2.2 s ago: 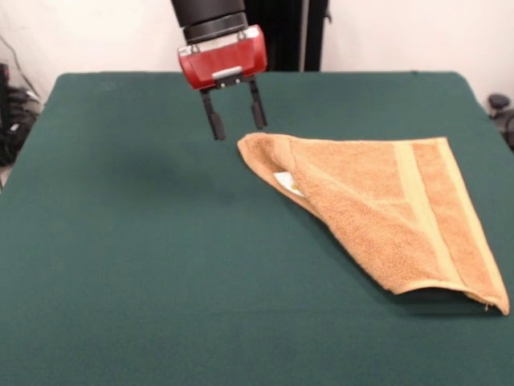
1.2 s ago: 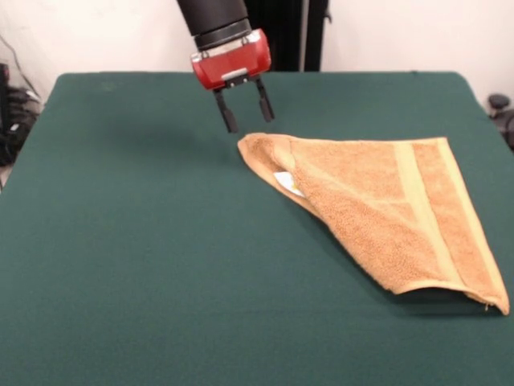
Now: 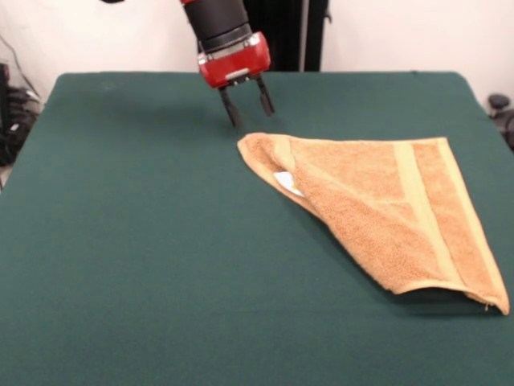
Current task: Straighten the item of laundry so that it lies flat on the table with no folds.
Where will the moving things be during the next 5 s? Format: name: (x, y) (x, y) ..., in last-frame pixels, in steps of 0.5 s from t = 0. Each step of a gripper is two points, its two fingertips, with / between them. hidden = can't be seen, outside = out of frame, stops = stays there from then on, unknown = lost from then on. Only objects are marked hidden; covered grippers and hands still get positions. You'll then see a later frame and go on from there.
gripper: (270, 117)/(245, 125) (265, 105)/(241, 113) (252, 103)/(227, 110) (247, 102)/(222, 109) (244, 93)/(217, 99) (228, 42)/(196, 46) outside (264, 15)/(222, 22) (329, 54)/(284, 64) (285, 44)/(242, 48) (282, 43)/(243, 44)

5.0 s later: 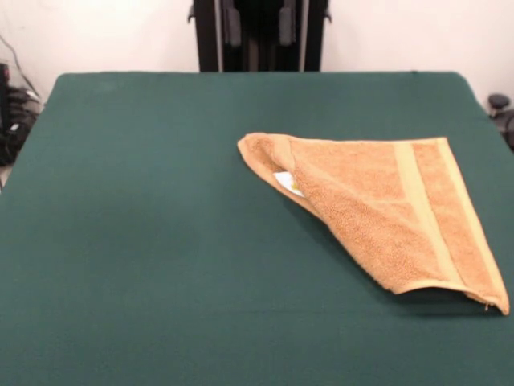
gripper: (282, 43)/(242, 44) (340, 40)/(304, 38) (306, 30)/(268, 27) (153, 79)/(116, 75) (168, 145)/(133, 144) (244, 169)/(207, 173) (301, 182)/(262, 189) (356, 188)/(315, 199) (388, 194)/(345, 207) (397, 214)/(353, 228) (392, 239)/(349, 252)

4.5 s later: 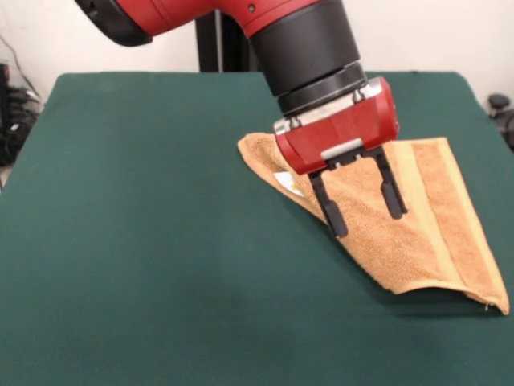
gripper: (398, 213)/(354, 226) (391, 238)/(349, 251) (415, 258)/(372, 272) (449, 262)/(404, 279) (429, 262)/(385, 278) (397, 245)/(355, 258) (370, 237)/(330, 251) (368, 240)/(329, 255) (379, 247)/(342, 262) (399, 251)/(366, 266) (420, 253)/(388, 269)

